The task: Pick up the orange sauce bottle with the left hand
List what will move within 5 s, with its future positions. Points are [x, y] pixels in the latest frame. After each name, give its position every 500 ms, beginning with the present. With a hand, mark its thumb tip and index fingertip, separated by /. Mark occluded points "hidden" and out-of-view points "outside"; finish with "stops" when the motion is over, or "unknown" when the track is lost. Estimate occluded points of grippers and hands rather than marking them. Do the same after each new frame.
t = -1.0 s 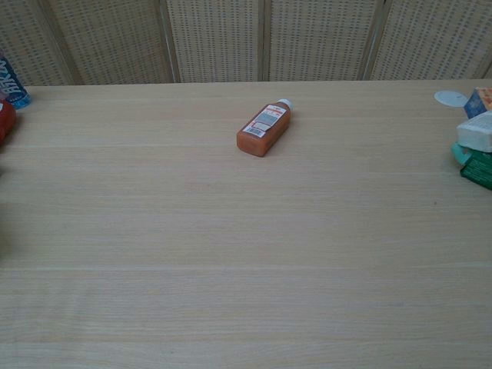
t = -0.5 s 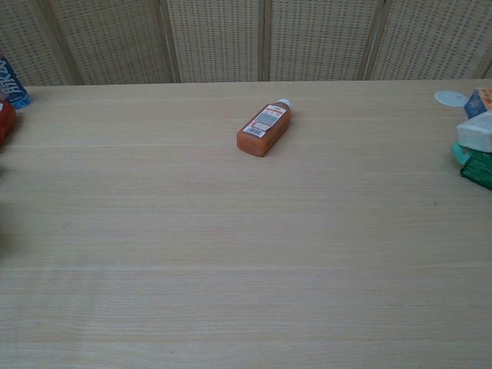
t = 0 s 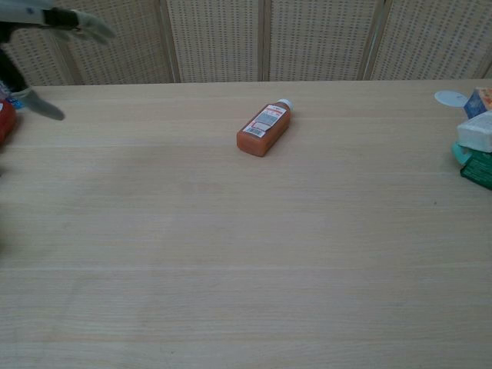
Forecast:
orange sauce bottle: [264, 128] [264, 128] [268, 129] [272, 132] [244, 148] [153, 170] [148, 172] stops
left robot hand: [63, 118]/[115, 36] [179, 120]/[224, 62] [230, 142]/[262, 93] [254, 175]/[289, 129] [208, 190]/[255, 144] [100, 188]/[169, 147] [101, 153]/[181, 115] [100, 160]/[181, 129] [109, 170]/[190, 151] [109, 173]/[190, 161] [105, 172]/[187, 167]

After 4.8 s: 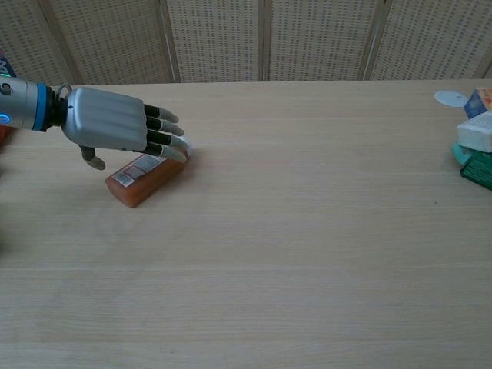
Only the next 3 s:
orange sauce bottle: [148, 172] [148, 172] [145, 171] [143, 164] [144, 123] [146, 60] [159, 0]
left robot hand: [104, 168]/[185, 161] [106, 178]/[188, 175] [112, 180]/[173, 176] [117, 174]/[161, 168] [115, 129]/[160, 119] [108, 72]/[159, 58] outside

